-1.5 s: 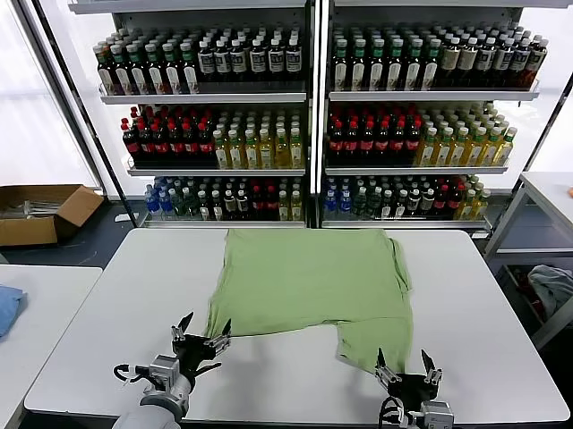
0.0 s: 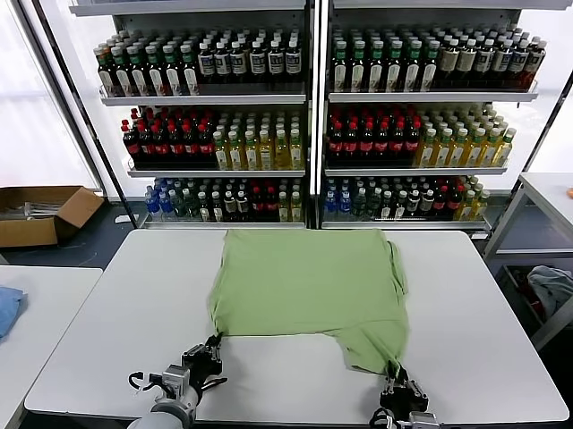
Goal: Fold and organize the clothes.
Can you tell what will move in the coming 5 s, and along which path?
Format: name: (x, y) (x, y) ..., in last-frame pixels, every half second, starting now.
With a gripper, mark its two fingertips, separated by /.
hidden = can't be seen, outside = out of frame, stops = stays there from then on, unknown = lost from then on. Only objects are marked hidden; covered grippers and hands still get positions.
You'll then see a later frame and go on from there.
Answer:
green polo shirt: (312, 286) (311, 278) (310, 269) (308, 263) (308, 263) (308, 263) (308, 263) (308, 263) (308, 263) (308, 263) (307, 268)
robot's left gripper: (217, 341)/(219, 342) (214, 319)/(215, 320) (217, 281)/(219, 281) (225, 266)/(227, 266) (222, 263)/(233, 264) (205, 264)/(234, 266) (204, 272)/(235, 274) (199, 273)/(230, 275) (202, 274)/(233, 276) (212, 283)/(226, 284) (215, 293)/(216, 293)
robot's right gripper: (395, 362)/(392, 362) (397, 316)/(394, 316) (391, 263)/(388, 263) (381, 249)/(379, 249) (384, 244)/(372, 243) (397, 240)/(367, 234) (405, 248)/(372, 242) (418, 275)/(384, 273) (415, 288)/(384, 286) (401, 294)/(389, 293) (395, 299)/(392, 299)

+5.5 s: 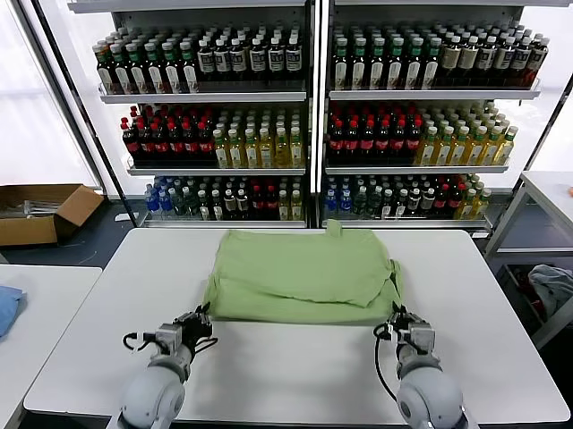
green polo shirt: (304, 277) (311, 318) (309, 324) (309, 324) (309, 324) (309, 324) (309, 324) (307, 325) (306, 324) (305, 323) (304, 320)
robot's left gripper: (205, 309)/(207, 309) (192, 361)/(201, 362) (182, 340)/(217, 344) (196, 281)/(233, 290) (202, 257)/(233, 264) (209, 257)/(238, 263) (211, 266)/(237, 271) (225, 278)/(234, 279) (234, 276)/(235, 276) (228, 261)/(230, 262) (219, 261)/(220, 262)
robot's right gripper: (408, 323)/(404, 323) (421, 369)/(409, 369) (455, 314)/(415, 312) (413, 247)/(380, 252) (393, 228)/(364, 232) (385, 237)/(357, 241) (377, 250)/(351, 254) (369, 259)/(358, 261) (366, 257)/(364, 258) (368, 234)/(366, 235) (377, 245)/(375, 245)

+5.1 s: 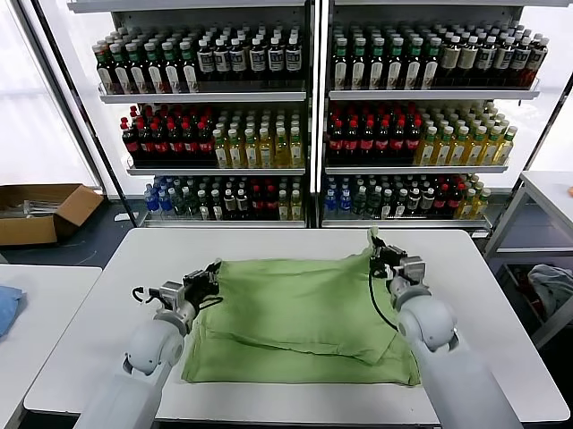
green polo shirt: (304, 320) (301, 336) (301, 340) (302, 342) (303, 343) (303, 343) (303, 343) (302, 343) (296, 341) (290, 339) (198, 329)
robot's left gripper: (219, 264)/(220, 265) (215, 290)/(217, 291) (213, 308)/(215, 308) (212, 315)/(214, 315) (201, 314)/(217, 318) (181, 305)/(217, 311) (186, 311)/(221, 313) (188, 321)/(216, 322) (202, 328)/(208, 328) (189, 322)/(191, 322) (84, 297)/(87, 297)
robot's right gripper: (379, 251)/(377, 251) (384, 291)/(382, 291) (395, 312)/(392, 312) (398, 323)/(396, 323) (408, 329)/(396, 330) (443, 292)/(404, 291) (446, 292)/(403, 291) (445, 291)/(401, 291) (443, 290)/(399, 290) (443, 285)/(400, 286) (434, 279)/(391, 280)

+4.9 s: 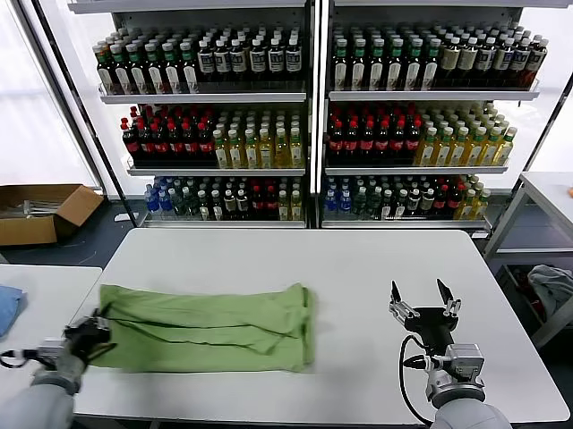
green polo shirt: (205, 330) (151, 322) (163, 323) (192, 326) (194, 327) (197, 327) stops
robot's left gripper: (101, 303)/(104, 303) (49, 273)/(52, 273) (133, 284)/(136, 285) (201, 289)/(203, 289) (226, 297)/(228, 298) (239, 307)/(247, 308) (252, 309)/(279, 310) (177, 287)/(213, 289) (136, 303)/(172, 305) (136, 317)/(170, 317) (153, 321)/(169, 321)
robot's right gripper: (435, 280)/(393, 281) (434, 280)/(391, 280) (448, 287)/(403, 286) (455, 297)/(410, 295) (451, 303)/(406, 301) (443, 305)/(399, 303) (437, 299)/(393, 299) (415, 291)/(374, 293) (400, 290)/(360, 292) (396, 293)/(356, 295) (396, 293)/(356, 296)

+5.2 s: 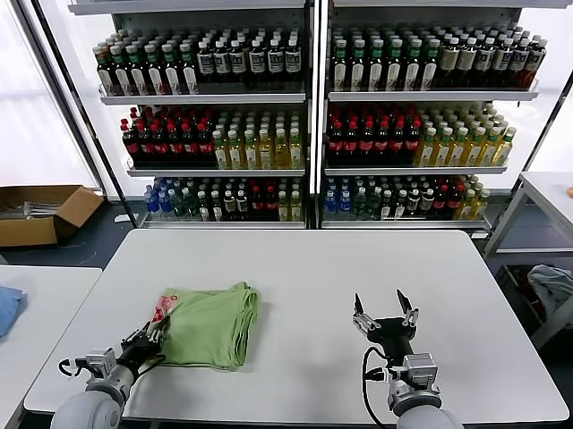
green polo shirt: (200, 327) (172, 325) (111, 313) (97, 307) (151, 314) (216, 323) (235, 327) stops
robot's left gripper: (159, 323)/(167, 323) (150, 318)/(152, 318) (56, 284)/(59, 284) (68, 273)/(71, 273) (188, 290)/(191, 290) (251, 301)/(255, 302) (256, 286)/(281, 291) (186, 279)/(223, 281) (159, 282)/(197, 282) (154, 288)/(192, 286) (154, 290)/(191, 287)
robot's right gripper: (398, 292)/(358, 295) (402, 287)/(361, 290) (402, 286)/(361, 289) (412, 293)/(371, 294) (422, 299)/(381, 300) (415, 302)/(374, 303) (390, 305)/(351, 304) (336, 309)/(302, 309) (318, 315)/(285, 316) (302, 322)/(270, 326) (290, 325)/(278, 327)

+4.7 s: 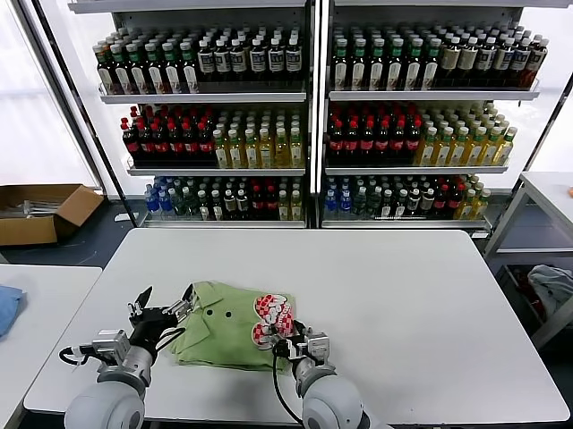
green polo shirt: (235, 327) (238, 325) (271, 324) (323, 314) (335, 313) stops
robot's left gripper: (153, 289)/(191, 286) (154, 289)/(191, 286) (156, 289)/(194, 286) (168, 288)/(205, 284) (174, 293)/(212, 289) (182, 297)/(219, 294) (182, 297)/(220, 294) (171, 294)/(209, 292) (163, 285)/(203, 282) stops
robot's right gripper: (295, 324)/(271, 327) (289, 327)/(285, 327) (314, 325)/(311, 326) (378, 300)/(374, 300) (398, 282)/(373, 288) (384, 314)/(349, 316) (386, 333)/(352, 330) (408, 290)/(370, 289) (438, 268)/(396, 271) (450, 265)/(407, 268) (448, 269)/(405, 271)

